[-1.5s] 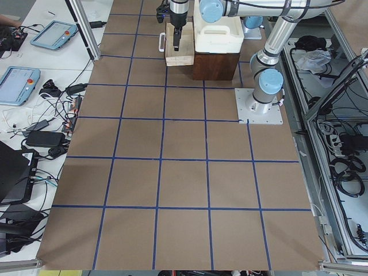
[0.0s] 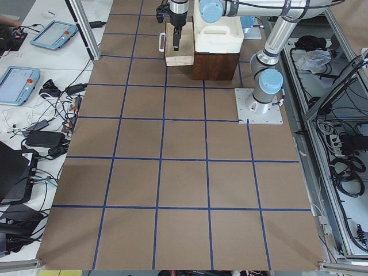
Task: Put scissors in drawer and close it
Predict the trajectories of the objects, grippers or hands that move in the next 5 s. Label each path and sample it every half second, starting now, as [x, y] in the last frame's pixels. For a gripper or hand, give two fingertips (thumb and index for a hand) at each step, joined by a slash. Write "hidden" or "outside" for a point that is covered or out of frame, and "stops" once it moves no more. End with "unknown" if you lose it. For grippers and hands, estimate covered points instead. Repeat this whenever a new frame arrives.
robot's right gripper: outside outside outside [165, 2]/[155, 1] [165, 6]/[155, 5] [166, 7]/[157, 6] [163, 8]/[159, 7] [162, 6]/[159, 5] outside outside outside

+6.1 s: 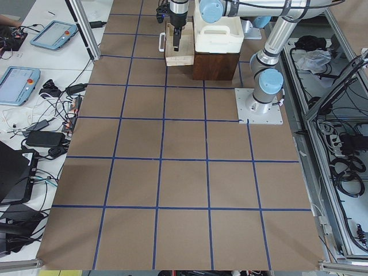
robot's left gripper: [176, 52]/[178, 40] [176, 52]/[178, 40] [176, 52]/[178, 40] [176, 52]/[178, 40] [176, 52]/[178, 40] [176, 52]/[178, 40] [176, 52]/[178, 40] [176, 52]/[178, 40] [174, 52]/[176, 40] [173, 53]/[175, 41] [164, 54]/[166, 42]
robot's right gripper: [177, 23]/[172, 23] [178, 37]/[173, 37] [179, 41]/[174, 41] [178, 42]/[173, 42] [181, 37]/[167, 37] [175, 17]/[161, 13] outside outside outside outside outside

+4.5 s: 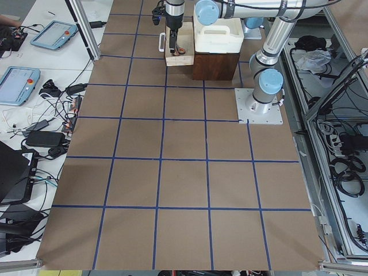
human hand: outside outside outside outside outside outside outside outside [22, 21]/[28, 15] [19, 22]/[25, 18] [15, 24]/[21, 22]
robot's left gripper: [173, 53]/[174, 42] [163, 53]/[165, 42] [154, 50]/[155, 39] [149, 51]/[149, 40] [149, 55]/[149, 44] [153, 57]/[151, 47] [158, 58]/[155, 48] [160, 57]/[157, 47] [162, 54]/[159, 45] [164, 53]/[161, 44] [162, 53]/[158, 44]

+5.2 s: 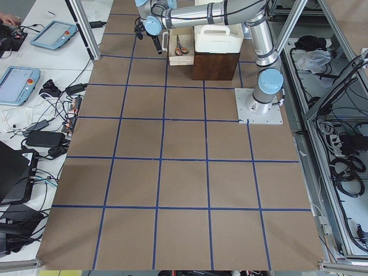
orange-handled scissors: [180, 47] [181, 47] [182, 47] [185, 47] [188, 47] [192, 47] hidden hidden hidden hidden hidden
wooden drawer with white handle: [182, 44] [183, 44] [184, 44] [187, 44] [191, 44] [195, 44] [198, 44] [201, 44] [203, 44] stops
human hand: [14, 24]/[20, 23] [18, 22]/[25, 18] [23, 19]/[29, 13] [24, 17]/[32, 9] [25, 16]/[33, 6] [18, 22]/[28, 13] [19, 21]/[29, 13] [23, 18]/[32, 10] [22, 18]/[31, 11] [17, 19]/[27, 16] [11, 21]/[23, 20]
robot's left gripper: [161, 54]/[157, 45] [164, 53]/[160, 44] [167, 51]/[163, 43] [170, 51]/[166, 43] [175, 51]/[170, 43] [178, 51]/[174, 44] [182, 50]/[178, 44] [184, 50]/[180, 44] [186, 49]/[182, 43] stops

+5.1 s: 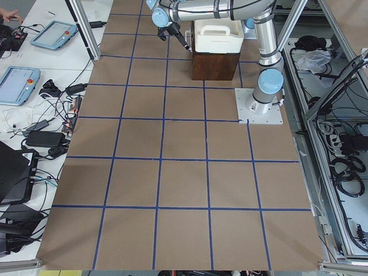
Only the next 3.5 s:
human hand: [10, 21]/[22, 21] outside outside outside outside [27, 7]/[36, 12] [27, 10]/[38, 8] [28, 13]/[40, 5]
robot's left gripper: [189, 49]/[185, 43] [189, 49]/[185, 43] [188, 48]/[184, 42] [173, 47]/[168, 39] [158, 46]/[155, 36] [151, 49]/[151, 37] [158, 48]/[159, 36] [162, 49]/[163, 37]

